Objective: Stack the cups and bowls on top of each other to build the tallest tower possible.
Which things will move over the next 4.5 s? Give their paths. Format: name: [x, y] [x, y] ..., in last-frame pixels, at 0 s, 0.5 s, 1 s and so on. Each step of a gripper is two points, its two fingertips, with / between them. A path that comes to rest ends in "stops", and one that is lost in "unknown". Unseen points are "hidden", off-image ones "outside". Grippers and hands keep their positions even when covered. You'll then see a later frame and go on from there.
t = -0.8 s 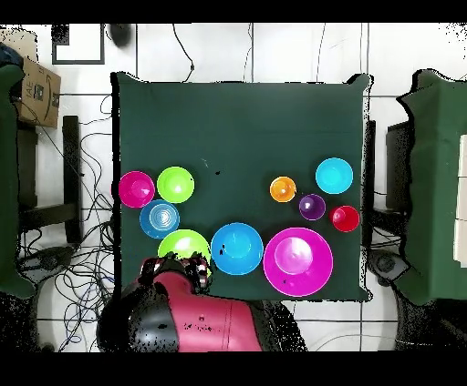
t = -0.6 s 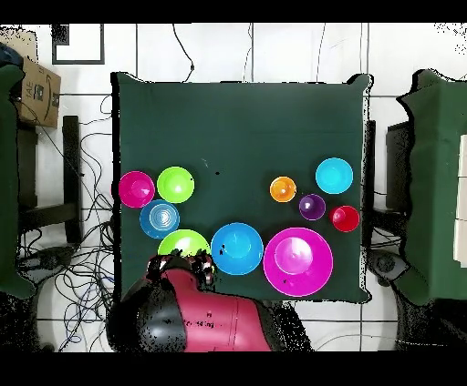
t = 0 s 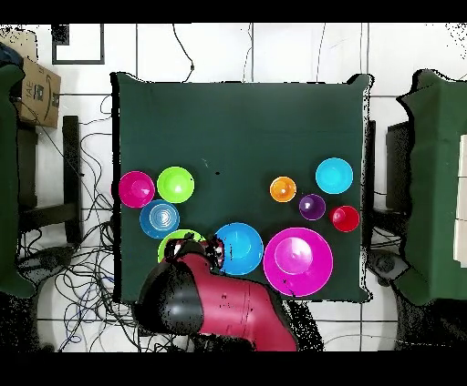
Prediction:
gripper: [196, 233]/[213, 234] [203, 230]/[219, 231] [208, 234]/[223, 234] [215, 232]/[230, 232] [218, 224]/[235, 225] [230, 222]/[247, 224] [245, 219]/[261, 220] [252, 209]/[268, 210] [251, 197]/[266, 197] [250, 190]/[266, 189]

